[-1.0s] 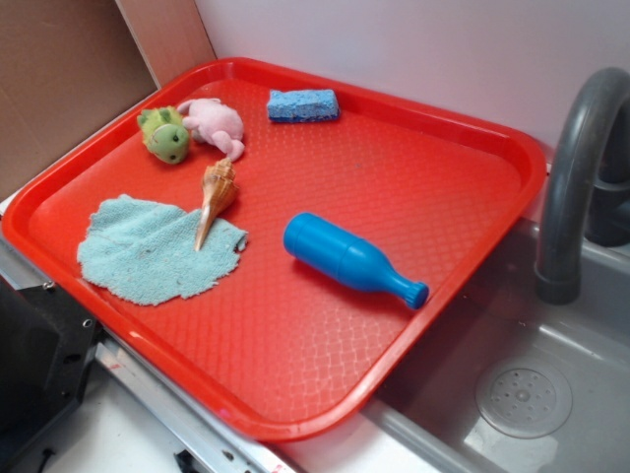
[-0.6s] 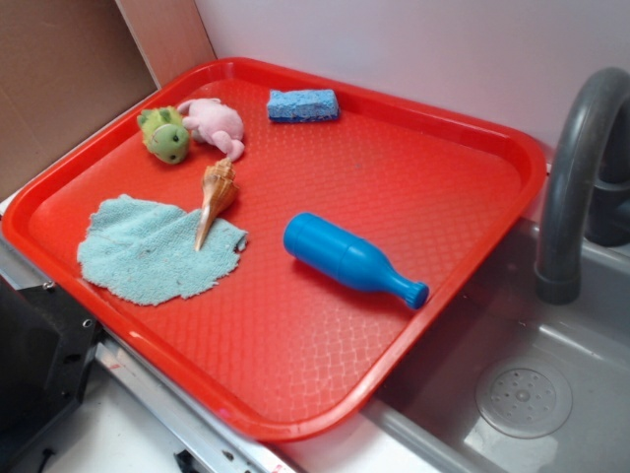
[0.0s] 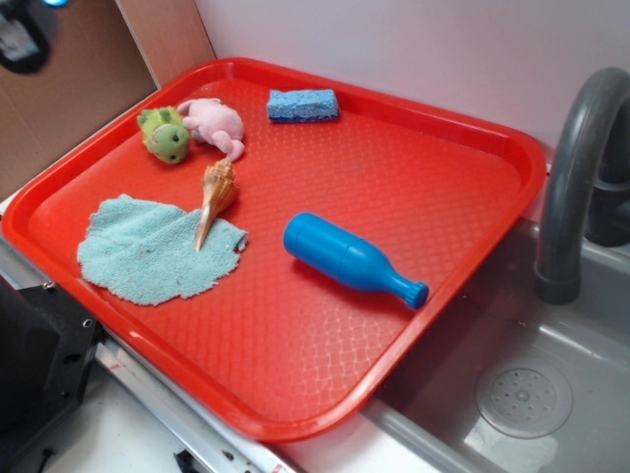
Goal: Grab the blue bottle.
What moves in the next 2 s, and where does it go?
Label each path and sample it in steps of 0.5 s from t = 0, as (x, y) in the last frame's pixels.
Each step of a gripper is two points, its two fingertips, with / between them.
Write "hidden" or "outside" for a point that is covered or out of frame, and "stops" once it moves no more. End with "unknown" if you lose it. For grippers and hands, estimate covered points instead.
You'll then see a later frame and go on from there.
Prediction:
robot's right gripper: outside/(44, 34) (214, 44)/(171, 101) (289, 114)/(224, 169) (330, 208)/(277, 261) (331, 241)/(294, 287)

